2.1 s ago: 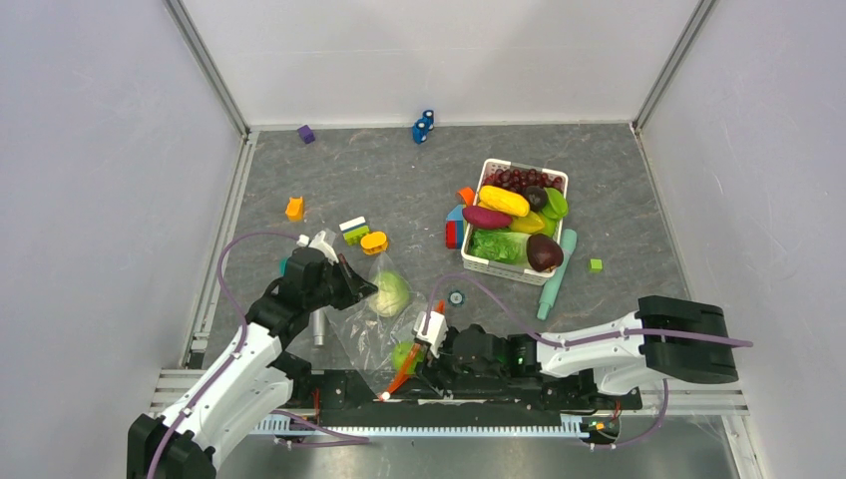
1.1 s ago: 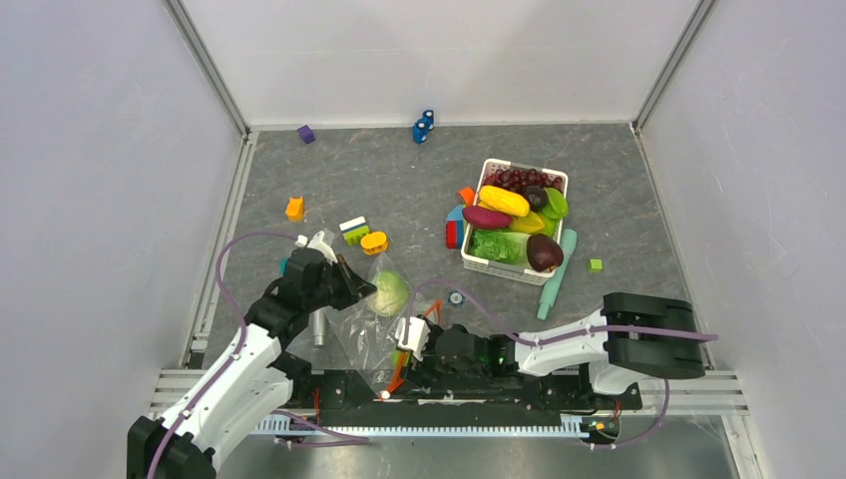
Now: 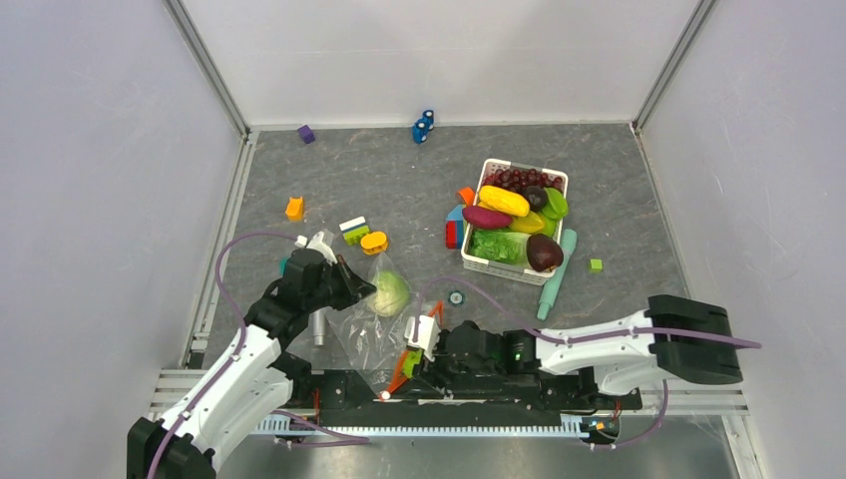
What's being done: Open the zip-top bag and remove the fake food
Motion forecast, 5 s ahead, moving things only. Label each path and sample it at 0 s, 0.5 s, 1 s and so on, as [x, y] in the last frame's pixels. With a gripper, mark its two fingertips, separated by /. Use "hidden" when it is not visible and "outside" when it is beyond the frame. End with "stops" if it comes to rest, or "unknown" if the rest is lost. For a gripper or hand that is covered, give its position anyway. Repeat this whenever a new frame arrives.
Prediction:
round green toy fruit: [416, 361] [437, 352] [453, 248] [529, 191] [513, 221] [510, 226] [524, 201] [548, 161] [547, 164] stops
robot's right gripper: [412, 377]/[418, 349] [432, 364]/[441, 338] [442, 224]/[463, 205] [518, 191]/[542, 184] [500, 231]/[519, 221] [500, 236]/[521, 225] [506, 193]/[529, 183] [544, 162]/[568, 159] [532, 161]/[553, 158] [531, 167]/[552, 163] [533, 171]/[554, 168]

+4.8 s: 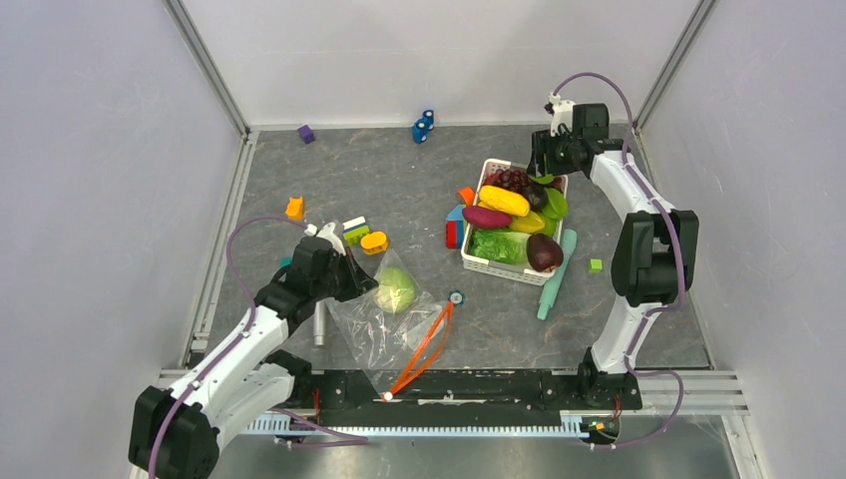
round green toy fruit: [542, 169] [546, 171] [564, 179] [567, 184] [567, 185] [558, 168] [542, 191] [554, 223] [551, 226] [550, 225] [552, 218]
robot's right gripper: [532, 171]/[553, 167] [536, 172]/[558, 168] [552, 176]/[575, 175] [555, 182]/[578, 181] [555, 183]/[578, 182] [548, 167]/[570, 164] [531, 193]/[555, 191] [543, 219]/[567, 223] [541, 223]/[565, 226] [541, 224]/[566, 226] [540, 213]/[565, 213]

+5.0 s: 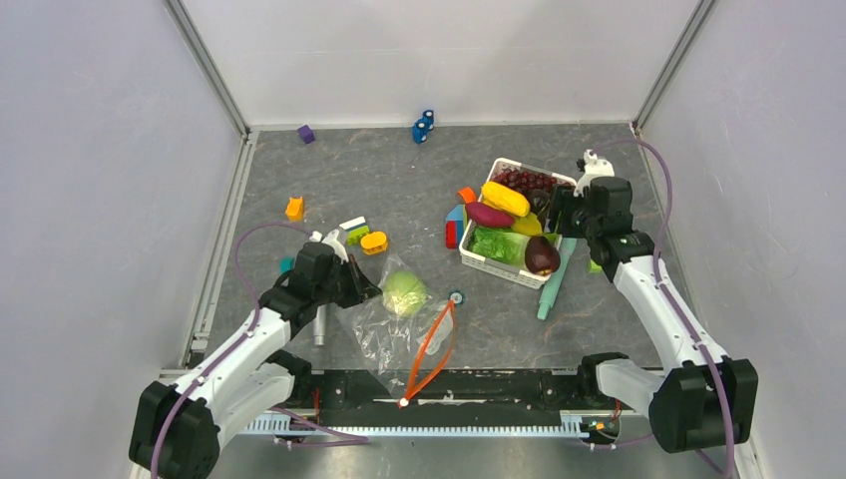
round green toy fruit: [554, 218] [518, 213] [517, 204] [537, 181] [532, 177] [526, 177] stops
robot's right gripper: [541, 215]/[566, 216] [502, 218]/[523, 210] [503, 206]/[526, 197] [531, 174]/[557, 171] [518, 177]/[541, 171] [510, 177]/[538, 168] [510, 174]/[539, 164] [512, 174]/[534, 167] [508, 181]/[529, 174] [507, 183]/[535, 173] [507, 182]/[539, 172]

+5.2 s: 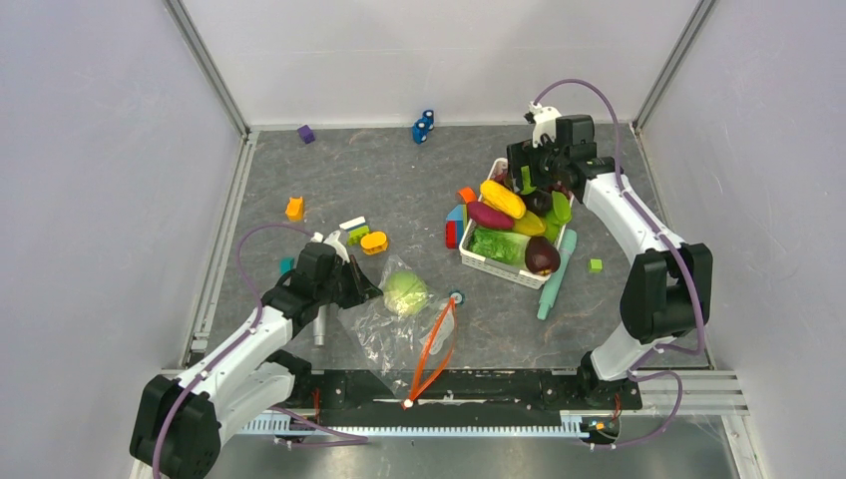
round green toy fruit: [524, 179] [524, 180] [520, 185] [518, 187] [519, 187] [517, 191] [512, 199] [512, 200] [512, 200] [512, 200] hidden
yellow toy corn: [502, 198] [502, 198] [499, 202] [496, 203] [471, 201] [429, 191] [380, 167] [374, 164] [374, 164] [362, 165] [362, 164]
robot's right gripper: [508, 180]/[539, 170] [509, 179]/[539, 170] [508, 182]/[531, 174] [506, 188]/[532, 179] [507, 185]/[539, 176] [509, 178]/[541, 169] [513, 170]/[546, 160] [431, 152]/[456, 130] [381, 164]/[401, 148] [364, 173]/[384, 157] [376, 173]/[396, 157]

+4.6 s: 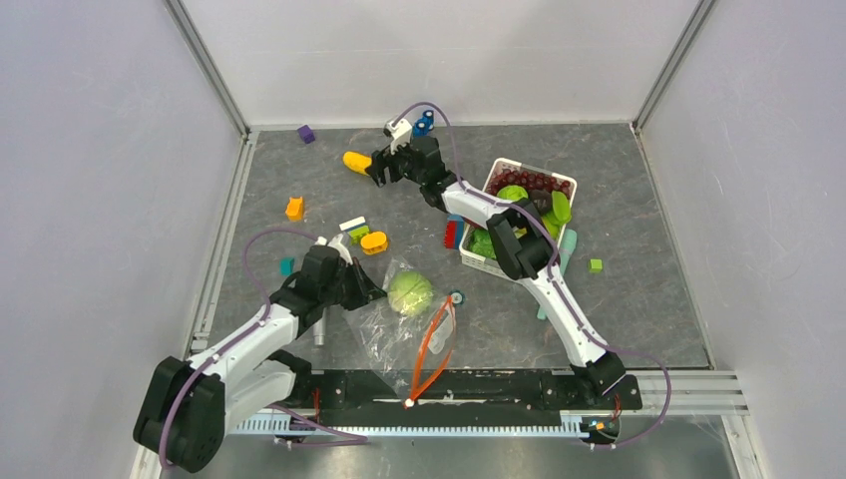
clear zip-top bag with orange zipper: [402, 331] [402, 329] [402, 326] [398, 321] [396, 318] [394, 317] [395, 322] [395, 325] [393, 326] [390, 329] [383, 329]
pale green toy cabbage: [410, 294] [410, 294] [403, 293] [406, 301] [415, 316] [421, 319] [421, 320] [421, 321] [419, 322] [411, 322] [403, 324]
robot's left gripper: [385, 294]/[385, 294] [384, 291]/[384, 291] [378, 286]/[378, 286] [386, 271]/[386, 271] [389, 268]/[389, 268] [382, 273]/[382, 273] [377, 283]/[377, 283] [382, 290]/[382, 290] [390, 293]/[390, 293] [397, 300]/[397, 300] [404, 300]/[404, 300]
robot's right gripper: [367, 169]/[387, 154] [377, 152]/[399, 135] [448, 168]/[457, 162] [486, 282]/[486, 282] [482, 324]/[482, 324] [473, 348]/[473, 348] [454, 360]/[464, 345] [439, 353]/[452, 330] [428, 353]/[442, 323] [412, 352]/[427, 315] [404, 348]/[418, 311]

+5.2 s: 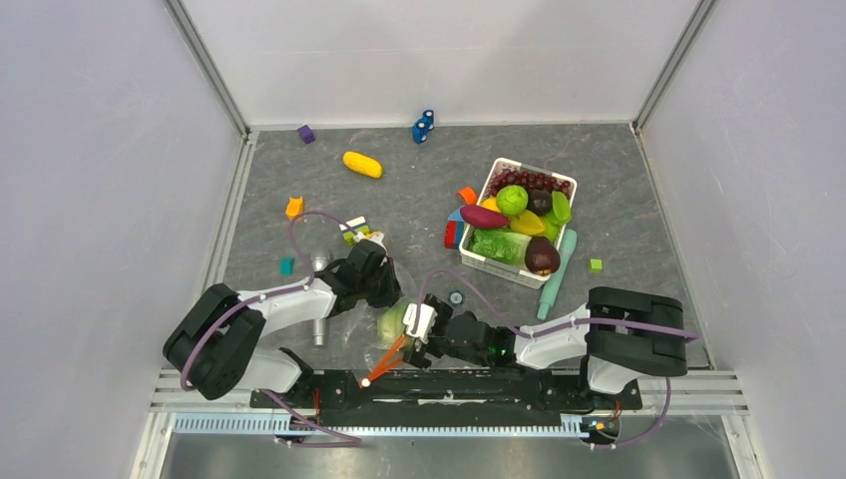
clear zip-top bag with orange zipper: [378, 328] [374, 326] [375, 326] [376, 326] [377, 326] [377, 327] [378, 328] [379, 328] [377, 318] [375, 306] [373, 298]
pale green toy cabbage: [399, 324] [401, 327] [415, 332] [428, 338] [452, 314] [502, 221] [511, 223] stops
robot's left gripper: [407, 299]/[407, 299] [413, 298]/[413, 298] [416, 303]/[416, 303] [401, 298]/[401, 298] [388, 292]/[388, 292] [386, 293]/[386, 293] [385, 295]/[385, 295] [385, 296]/[385, 296] [385, 296]/[386, 296] [385, 296]/[386, 296] [367, 254]/[380, 250]
robot's right gripper: [400, 348]/[413, 311] [395, 344]/[409, 312] [403, 348]/[414, 320] [424, 376]/[430, 347] [449, 322]/[464, 301] [498, 223]/[526, 213] [507, 231]/[533, 222] [506, 235]/[531, 225] [502, 237]/[536, 224] [504, 225]/[541, 211] [518, 207]/[559, 194]

